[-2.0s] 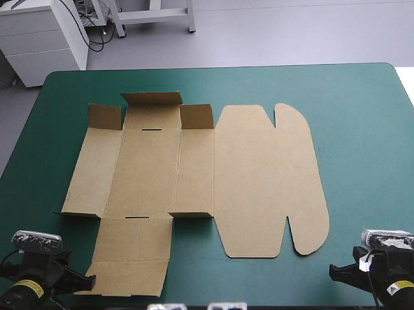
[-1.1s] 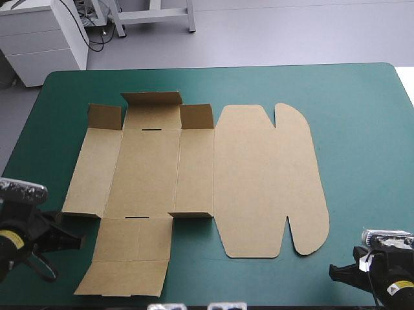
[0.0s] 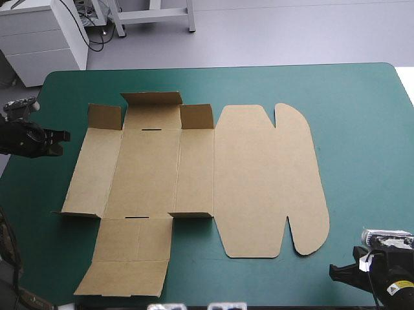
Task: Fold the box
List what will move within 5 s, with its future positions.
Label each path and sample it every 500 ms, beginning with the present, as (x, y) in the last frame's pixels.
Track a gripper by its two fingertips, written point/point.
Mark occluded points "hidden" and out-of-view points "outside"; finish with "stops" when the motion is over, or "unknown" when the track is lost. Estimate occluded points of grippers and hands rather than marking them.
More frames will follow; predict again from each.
brown cardboard box: (195, 185) (195, 185) (195, 185) (195, 185) (206, 183) (219, 181) (230, 178) (230, 178) (230, 178) (228, 176) (222, 173)
left gripper: (70, 136)/(63, 150) (63, 155)/(53, 174) (68, 145)/(63, 168) (74, 153)/(77, 173) (91, 158)/(95, 171) (110, 161)/(113, 167) (126, 164)/(129, 163) (127, 164)/(130, 163) (131, 162)/(134, 162) (136, 158)/(138, 157) (138, 136)/(140, 136)

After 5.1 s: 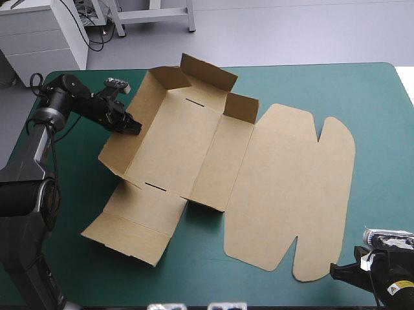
brown cardboard box: (220, 172) (218, 182) (210, 162) stops
left gripper: (139, 131)/(140, 130) (160, 121)/(161, 123) (199, 107)/(200, 111) (205, 113)/(206, 116) stops
right gripper: (331, 265)/(332, 274) (331, 265)/(332, 274) (331, 265)/(332, 274) (333, 236)/(334, 245) (334, 148)/(334, 156) (313, 80)/(317, 89) (270, 73)/(284, 84) (272, 82)/(284, 95) (270, 119)/(287, 128) (278, 113)/(288, 120) (275, 85)/(278, 90)

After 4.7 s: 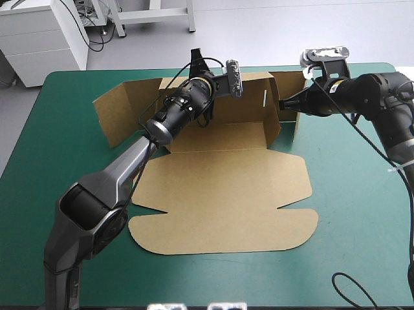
brown cardboard box: (212, 163) (212, 163) (212, 163) (212, 163) (212, 163) (212, 163) (212, 163) (212, 165) (213, 169) (219, 178) (215, 175)
left gripper: (206, 110)/(207, 114) (206, 110)/(207, 114) (206, 110)/(207, 114) (206, 110)/(207, 114) (206, 110)/(207, 114) (206, 111)/(207, 114) (207, 112)/(208, 116) (209, 115)/(209, 119) (212, 126)/(213, 129) (217, 141)/(218, 145) (207, 123)/(208, 127)
right gripper: (279, 103)/(284, 108) (272, 70)/(274, 75) (266, 77)/(283, 86) (263, 91)/(281, 103) (276, 108)/(293, 117) (293, 104)/(298, 112) (295, 104)/(297, 111) (293, 106)/(295, 113) (294, 111)/(296, 118) (296, 111)/(298, 119) (296, 104)/(298, 112)

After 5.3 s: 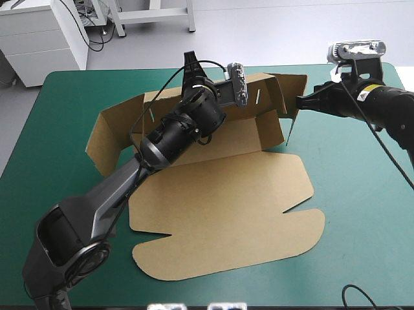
brown cardboard box: (212, 174) (229, 181) (234, 203) (228, 212) (226, 209) (226, 209) (226, 209) (225, 210) stops
left gripper: (201, 112)/(201, 116) (216, 122)/(217, 126) (216, 132)/(217, 136) (211, 128)/(212, 132) (216, 118)/(217, 122) stops
right gripper: (297, 99)/(298, 107) (297, 100)/(298, 108) (295, 98)/(296, 106) (295, 97)/(296, 104) (298, 97)/(299, 105) (292, 74)/(293, 80) (292, 83)/(306, 96) (290, 104)/(301, 116) (287, 127)/(295, 135) (285, 147)/(289, 152) (285, 151)/(289, 156)

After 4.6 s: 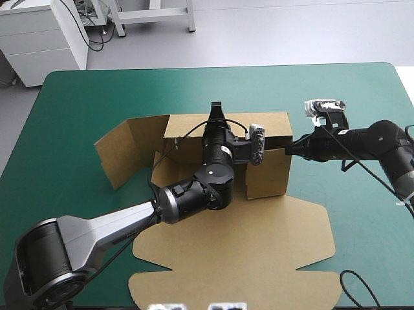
brown cardboard box: (223, 211) (222, 211) (217, 212) (222, 211) (227, 209) (231, 209) (234, 208) (240, 207) (237, 207) (230, 208) (223, 209)
left gripper: (217, 118)/(217, 122) (219, 119)/(220, 123) (219, 119)/(219, 123) (218, 119)/(219, 123) (218, 119)/(219, 123) (220, 118)/(220, 124) (229, 115)/(231, 127) (243, 115)/(252, 123) (212, 104)/(238, 114) (161, 114)/(178, 122) (110, 123)/(117, 130)
right gripper: (285, 148)/(289, 154) (285, 152)/(289, 158) (286, 161)/(290, 169) (282, 156)/(287, 165) (279, 150)/(284, 160) (281, 142)/(283, 154) (284, 141)/(285, 152) (286, 142)/(289, 145) (284, 142)/(288, 145) (275, 136)/(279, 139) (266, 131)/(270, 133)

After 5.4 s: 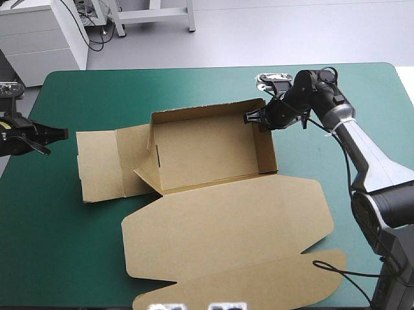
brown cardboard box: (217, 210) (215, 201) (215, 201) (215, 201) (213, 197) (211, 187) (201, 156) (193, 157) (191, 161) (190, 164) (199, 165)
left gripper: (67, 131)/(67, 137) (74, 132)/(74, 138) (75, 134)/(75, 141) (76, 138)/(76, 144) (61, 131)/(62, 137) (45, 120)/(49, 127) (61, 98)/(66, 108) (91, 95)/(93, 102) (105, 99)/(106, 105) (106, 104)/(108, 110) (116, 112)/(118, 117)
right gripper: (258, 127)/(263, 128) (253, 123)/(262, 125) (245, 75)/(259, 83) (251, 106)/(264, 111) (255, 118)/(264, 120) (260, 118)/(266, 119) (270, 89)/(275, 91) (254, 83)/(260, 85) (237, 83)/(243, 86) (221, 84)/(228, 86) (219, 84)/(225, 86)

